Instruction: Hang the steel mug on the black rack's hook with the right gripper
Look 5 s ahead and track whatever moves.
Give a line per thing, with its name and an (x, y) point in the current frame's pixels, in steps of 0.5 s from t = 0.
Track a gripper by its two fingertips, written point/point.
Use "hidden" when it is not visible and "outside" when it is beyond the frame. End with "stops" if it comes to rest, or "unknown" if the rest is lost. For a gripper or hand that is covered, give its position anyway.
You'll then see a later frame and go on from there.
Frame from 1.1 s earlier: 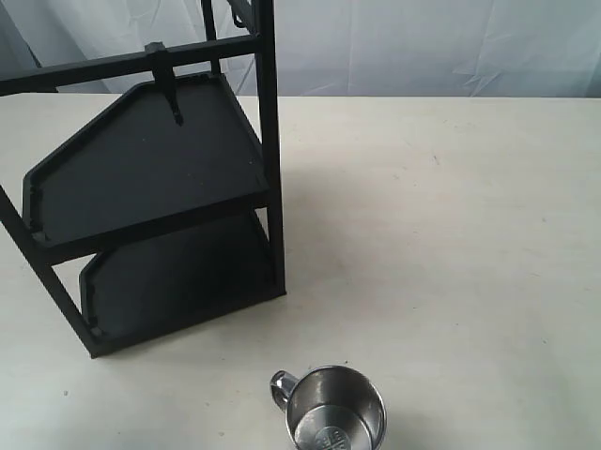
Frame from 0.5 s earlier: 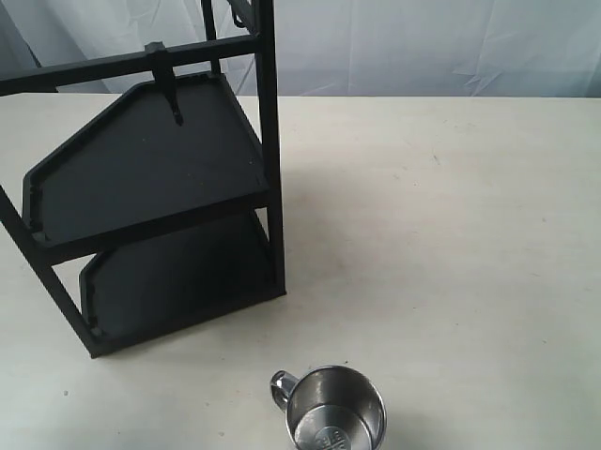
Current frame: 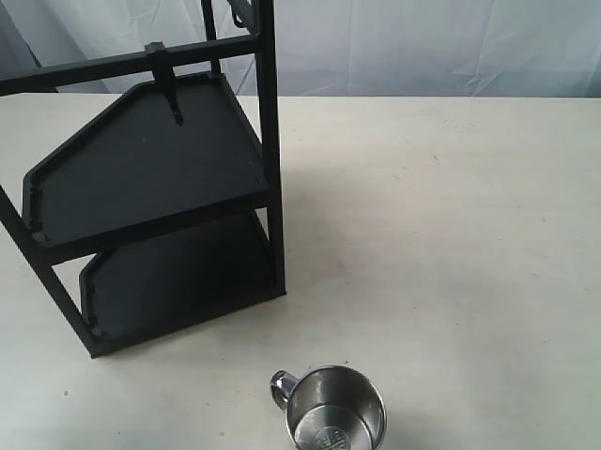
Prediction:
steel mug: (333, 416) (333, 416) (333, 416) (333, 416) (333, 416) (266, 409) (224, 328) (192, 228) (179, 193) (182, 198) (199, 192)
robot's right gripper: outside (492, 294)/(492, 294) (371, 319)/(428, 305) (341, 392)/(396, 366) (335, 417)/(380, 391) (308, 405)/(310, 403) (230, 327)/(233, 326) (233, 201)/(235, 202) (226, 205)/(227, 206) (224, 214)/(225, 215) (219, 220)/(231, 225)

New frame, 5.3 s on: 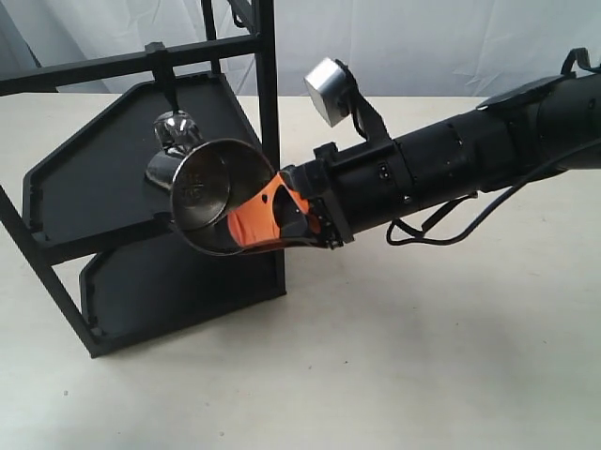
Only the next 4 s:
robot's right gripper: (220, 235)/(239, 241) (258, 227)/(275, 233) (267, 226)/(283, 229) (381, 144)/(381, 144) outside outside outside outside outside

